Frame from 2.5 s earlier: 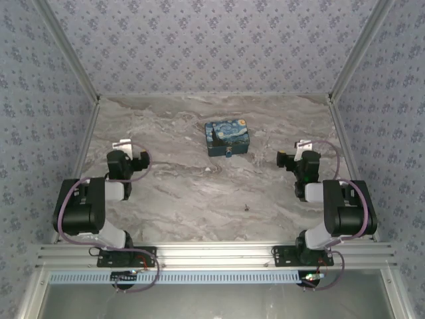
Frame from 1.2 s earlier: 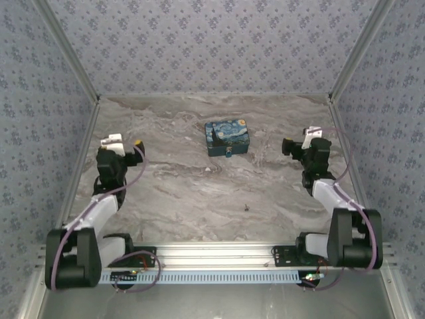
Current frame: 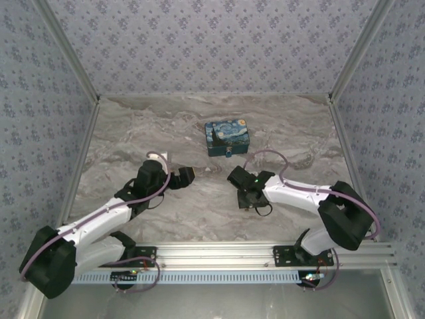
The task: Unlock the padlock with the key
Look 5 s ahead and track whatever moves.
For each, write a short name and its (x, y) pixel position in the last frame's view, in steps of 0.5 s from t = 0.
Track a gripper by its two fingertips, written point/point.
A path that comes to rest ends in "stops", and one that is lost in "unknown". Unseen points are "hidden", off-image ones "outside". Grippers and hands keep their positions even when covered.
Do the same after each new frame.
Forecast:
small metal key: (246, 208) hidden hidden hidden hidden hidden (239, 178) (234, 173) (234, 172) (234, 165) (234, 160)
robot's left gripper: (173, 173)/(192, 170) (169, 170)/(188, 168) (168, 171)/(187, 169) (168, 171)/(187, 169) (168, 170)/(188, 168) (171, 167)/(190, 164) (203, 157)/(213, 158) (230, 165)/(236, 167) (234, 169)/(235, 169) (231, 161)/(231, 161) (233, 155)/(233, 155)
robot's right gripper: (245, 202)/(256, 201) (245, 207)/(254, 206) (245, 209)/(252, 208) (246, 209)/(250, 209) (250, 209)/(251, 209) (246, 201)/(247, 201) (242, 178)/(243, 178) (236, 175)/(236, 175) (236, 174)/(236, 174) (246, 166)/(251, 164) (233, 166)/(237, 158)

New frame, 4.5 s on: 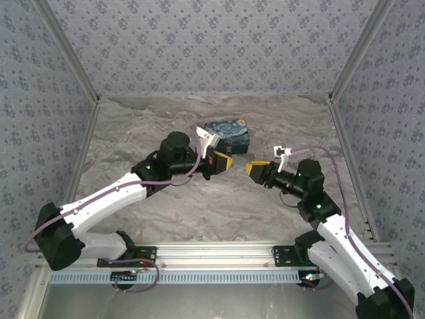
small metal key: (234, 165) (234, 160) (234, 160) (234, 161) (234, 161) (234, 162) (234, 162) (233, 163) (234, 163) (238, 165) (242, 166)
robot's left gripper: (231, 161)/(231, 161) (233, 155)/(233, 155) (233, 156)/(233, 157) (232, 157)/(232, 157) (233, 158)/(233, 158) (233, 158)/(233, 159) (233, 159)/(233, 160) (233, 160)/(233, 161) (230, 154)/(233, 159) (186, 128)/(206, 131) (190, 145)/(210, 139)
robot's right gripper: (246, 166)/(251, 164) (233, 166)/(236, 158) (231, 166)/(233, 159) (232, 168)/(233, 163) (232, 166)/(232, 164) (232, 166)/(232, 165) (232, 167)/(232, 165) (232, 166)/(232, 165) (233, 167)/(233, 167) (239, 168)/(239, 168) (245, 169)/(245, 169)

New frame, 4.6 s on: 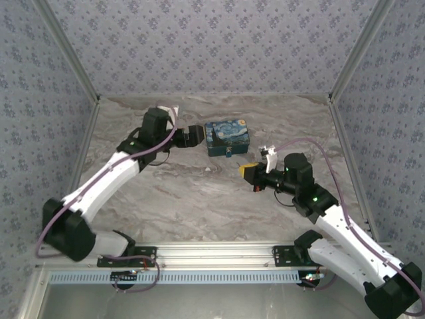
small metal key: (239, 165) (243, 166) (247, 167) (246, 167) (246, 168) (241, 167) (223, 158) (211, 146) stops
blue Starry Night tin box: (227, 138) (227, 138) (227, 138) (219, 143) (211, 148) (204, 153) stops
small blue padlock: (228, 154) (228, 154) (228, 154) (218, 159) (209, 165) (201, 169) stops
robot's left gripper: (181, 133)/(202, 132) (193, 143)/(212, 137) (198, 148)/(216, 142) (189, 157)/(207, 151) (170, 162)/(187, 155) (166, 157)/(184, 152) (173, 171)/(190, 173) (176, 169)/(192, 170) (185, 168)/(196, 169) (194, 170)/(204, 171) (195, 168)/(205, 169)
robot's right gripper: (241, 169)/(241, 168) (245, 170)/(246, 170) (247, 169)/(248, 169) (248, 169)/(248, 169) (247, 170)/(247, 170) (244, 170)/(245, 170) (223, 161)/(223, 161) (210, 148)/(210, 148) stops

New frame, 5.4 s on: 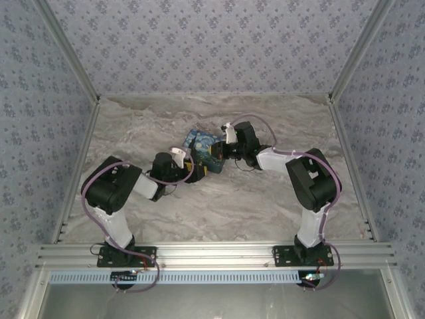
small metal key: (210, 146) (210, 146) (210, 146) (210, 146) (212, 151) (217, 162) (222, 173) (223, 163) (223, 148) (217, 141) (217, 141)
blue Starry Night tin box: (205, 152) (206, 150) (207, 149) (207, 149) (209, 148) (212, 147) stops
robot's left gripper: (197, 166)/(206, 168) (203, 167)/(210, 168) (203, 166)/(208, 166) (203, 166)/(208, 165) (203, 165)/(207, 163) (203, 164)/(206, 163) (205, 164)/(209, 162) (207, 164)/(211, 161) (192, 158)/(202, 155) (177, 145)/(194, 140) (186, 147)/(201, 144)
robot's right gripper: (210, 151)/(210, 151) (210, 151)/(210, 151) (210, 151)/(210, 151) (210, 151)/(210, 151) (209, 151)/(210, 151) (211, 153)/(211, 153) (222, 170)/(223, 170) (227, 182)/(227, 182) (224, 150)/(224, 150) (217, 145)/(217, 145) (217, 145)/(217, 145)

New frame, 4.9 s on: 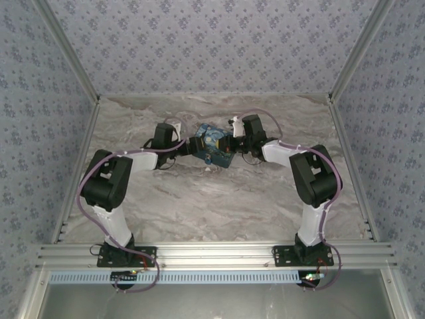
small metal key: (217, 140) (215, 146) (211, 154) (211, 157) (211, 158) (211, 158) (211, 158) (211, 158) (213, 159) (216, 160) (219, 162)
blue Starry Night tin box: (215, 146) (213, 151) (209, 158) (208, 161) (208, 161) (209, 160) (210, 160) (210, 160) (212, 160) (214, 160) (216, 160)
small blue padlock: (208, 161) (205, 166) (202, 173) (202, 177) (202, 177) hidden hidden hidden hidden hidden hidden
robot's left gripper: (186, 147)/(201, 144) (186, 152)/(200, 150) (183, 164)/(198, 162) (182, 175)/(197, 176) (193, 178)/(205, 181) (197, 175)/(208, 180) (202, 176)/(211, 180) (202, 176)/(210, 178) (202, 175)/(208, 176) stops
robot's right gripper: (217, 145)/(217, 145) (216, 148)/(216, 148) (211, 160)/(211, 160) (211, 162)/(212, 162) (212, 162)/(212, 162) (212, 162)/(212, 162) (212, 162)/(212, 162) (212, 162)/(212, 162) (212, 162)/(212, 162) (212, 161)/(213, 161) (216, 162)/(217, 162)

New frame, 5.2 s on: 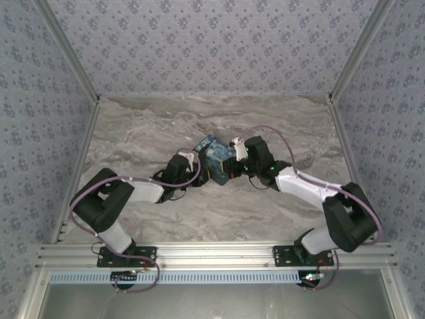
small metal key: (220, 163) (228, 191) (227, 186) (225, 182) (224, 180) (222, 178) (222, 177) (221, 176) (221, 174) stops
robot's left gripper: (204, 175)/(208, 174) (209, 175)/(213, 174) (212, 176)/(216, 174) (214, 176)/(216, 174) (215, 176)/(217, 175) (214, 176)/(217, 174) (214, 176)/(217, 174) (215, 175)/(217, 173) (216, 173)/(218, 171) (215, 171)/(217, 169) (213, 170)/(216, 168)
robot's right gripper: (222, 165)/(222, 165) (229, 193)/(229, 193) (227, 187)/(228, 186) (226, 186)/(227, 185) (226, 183)/(226, 183) (225, 182)/(225, 182) (224, 180)/(225, 180) (224, 178)/(224, 178) (224, 177)/(224, 176) (220, 172)/(221, 172) (220, 172)/(220, 172)

